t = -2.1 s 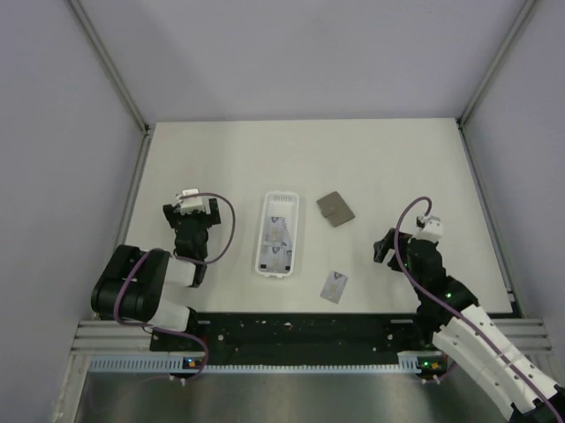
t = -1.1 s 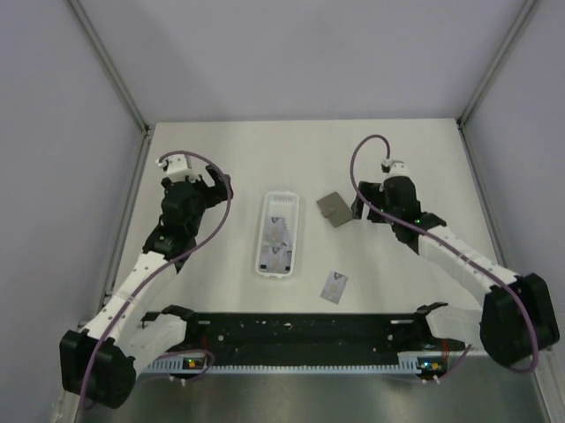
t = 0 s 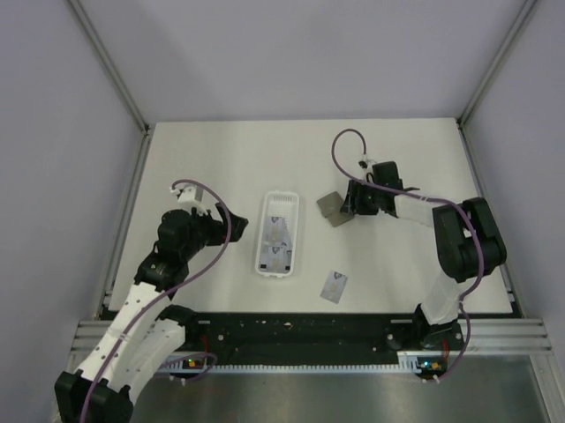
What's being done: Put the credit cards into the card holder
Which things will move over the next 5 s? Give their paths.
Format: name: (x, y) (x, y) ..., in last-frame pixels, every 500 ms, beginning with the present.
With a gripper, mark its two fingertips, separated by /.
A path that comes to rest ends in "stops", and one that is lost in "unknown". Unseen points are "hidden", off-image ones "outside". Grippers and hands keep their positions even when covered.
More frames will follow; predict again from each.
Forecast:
grey card holder: (335, 209) (334, 206) (331, 197) (308, 222) (293, 242) (291, 235) (283, 223) (282, 218) (288, 233) (294, 253) (285, 241)
robot's left gripper: (221, 223)/(245, 220) (223, 224)/(246, 221) (226, 213)/(250, 211) (255, 201)/(271, 214) (283, 224)/(292, 243) (285, 227)/(286, 228) (275, 215)/(275, 216) (274, 207)/(278, 214) (277, 224)/(280, 239) (280, 236)/(283, 254) (285, 249)/(285, 249)
robot's right gripper: (342, 211)/(352, 211) (345, 211)/(346, 211) (346, 198)/(346, 198) (309, 229)/(309, 229) (308, 238)/(308, 238) (307, 232)/(309, 223) (290, 228)/(295, 219) (289, 219)/(290, 219) (301, 243)/(301, 243) (305, 253)/(305, 253) (306, 254)/(304, 245)

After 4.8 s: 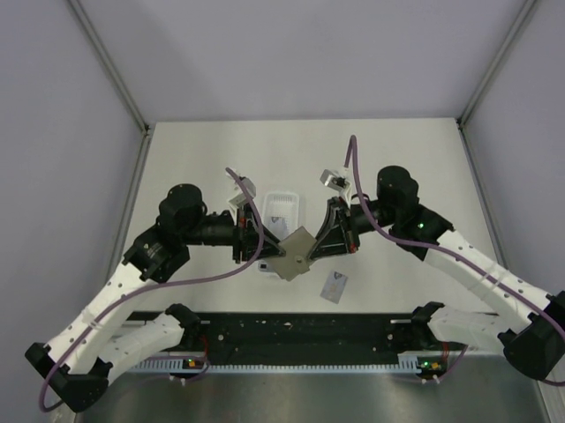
grey card holder: (293, 254) (270, 216) (267, 210) (276, 213) (283, 214) (285, 214) (292, 217) (326, 224) (343, 235) (344, 241) (343, 242)
robot's left gripper: (285, 248)/(285, 250) (260, 218)/(261, 218) (262, 215)/(263, 215) (272, 218)/(272, 218) (277, 219)/(278, 219) (278, 219)/(279, 220) (281, 221)/(282, 222) (320, 224)/(320, 224) (339, 233)/(344, 234) (309, 220)/(332, 220) (244, 196)/(272, 190)
robot's right gripper: (306, 255)/(306, 254) (300, 219)/(308, 209) (288, 206)/(301, 206) (289, 213)/(302, 214) (283, 218)/(296, 219) (299, 213)/(309, 214) (328, 217)/(340, 216) (359, 212)/(382, 213) (367, 216)/(395, 220) (365, 216)/(394, 220) (344, 224)/(375, 222)

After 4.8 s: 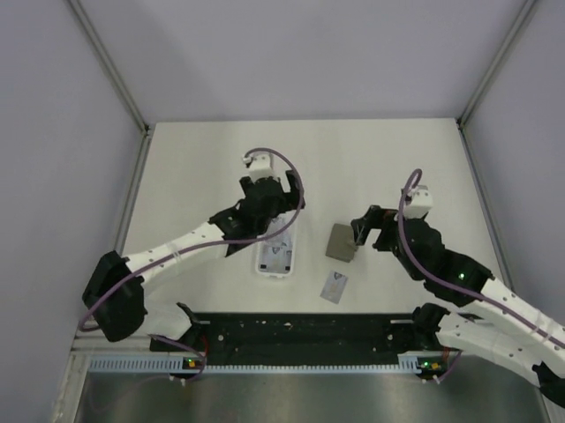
silver credit card: (334, 287) (334, 287) (334, 287) (334, 287) (333, 290) (332, 296) (332, 298) (332, 299) (331, 303) stops
robot's left gripper: (271, 192)/(300, 188) (242, 220)/(268, 219) (269, 269)/(287, 274) (280, 282)/(296, 287) (281, 282)/(297, 287) (284, 283)/(299, 288) (284, 285)/(299, 290) (284, 287)/(300, 292) (286, 287)/(302, 292) (288, 289)/(303, 294) (297, 295)/(311, 300)
robot's right gripper: (354, 221)/(385, 222) (336, 236)/(357, 234) (341, 265)/(354, 265) (334, 268)/(344, 267) (328, 271)/(335, 270) (321, 278)/(328, 277) (313, 281)/(319, 280) (329, 279)/(336, 278) (328, 285)/(335, 284) (331, 284)/(340, 282) (341, 306)/(349, 307)

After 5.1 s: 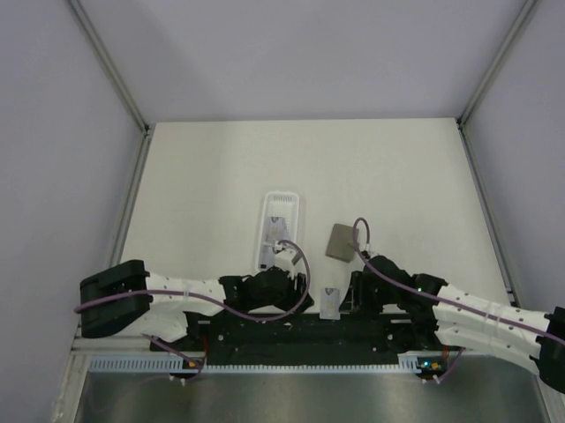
silver credit card: (330, 303) (330, 303) (330, 303) (331, 303) (330, 294) (319, 270) (307, 265) (301, 265) (300, 267) (300, 269) (307, 275)
robot's left gripper: (299, 296)/(313, 301) (310, 301)/(318, 305) (320, 310)/(322, 311) (321, 314)/(322, 315) (317, 307)/(321, 309) (291, 269)/(306, 275) (281, 262)/(292, 269) (292, 263)/(299, 269) (297, 265)/(297, 265) (298, 269)/(298, 269) (304, 275)/(304, 275)
robot's right gripper: (340, 309)/(349, 310) (335, 315)/(343, 317) (332, 314)/(340, 316) (336, 315)/(339, 315) (335, 306)/(335, 306) (327, 283)/(327, 283) (310, 276)/(310, 276) (310, 278)/(310, 278) (309, 279)/(309, 279) (313, 272)/(317, 267) (309, 271)/(312, 268)

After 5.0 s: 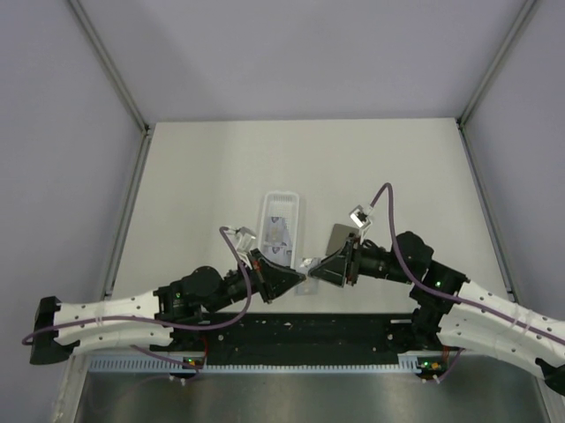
silver credit card: (307, 276) (306, 270) (319, 257) (342, 244) (352, 239) (356, 241) (361, 243) (362, 245) (360, 245) (359, 244) (352, 240)
robot's left gripper: (304, 275)/(304, 275) (303, 268)/(303, 268) (286, 254)/(301, 263) (289, 238)/(303, 241) (312, 242)/(321, 246) (317, 240)/(327, 243) (323, 233)/(331, 235) (323, 238)/(328, 240) (322, 243)/(326, 244) (324, 247)/(328, 248) (324, 248)/(328, 249)
robot's right gripper: (309, 271)/(311, 268) (307, 270)/(307, 270) (320, 259)/(320, 259) (354, 243)/(354, 243) (348, 237)/(348, 237) (354, 239)/(354, 239) (363, 242)/(363, 242) (364, 245)/(364, 245) (359, 245)/(359, 245) (360, 244)/(360, 244) (353, 240)/(353, 240)

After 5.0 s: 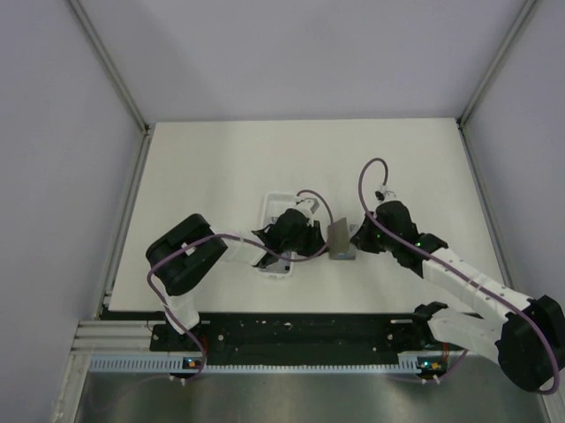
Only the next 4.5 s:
grey card holder: (341, 241) (340, 241) (334, 241) (329, 241) (327, 241) (324, 241) (322, 241) (315, 241) stops
silver credit card: (351, 240) (343, 240) (335, 242) (336, 242) (334, 241) (331, 238) (328, 239) (320, 240) stops
white plastic tray with cards: (278, 234) (276, 235) (273, 237) (271, 237) stops
robot's left gripper: (324, 248)/(327, 249) (321, 250)/(326, 251) (314, 252)/(319, 253) (299, 260)/(304, 260) (301, 250)/(305, 252) (302, 246)/(306, 247) (300, 246)/(300, 246) (299, 242)/(299, 242) (313, 237)/(313, 237) (315, 240)/(315, 240)
robot's right gripper: (352, 240)/(352, 240) (338, 241)/(338, 241) (330, 243)/(330, 243) (330, 247)/(330, 247) (329, 245)/(329, 245) (330, 238)/(330, 238) (325, 240)/(325, 240) (315, 240)/(315, 240) stops

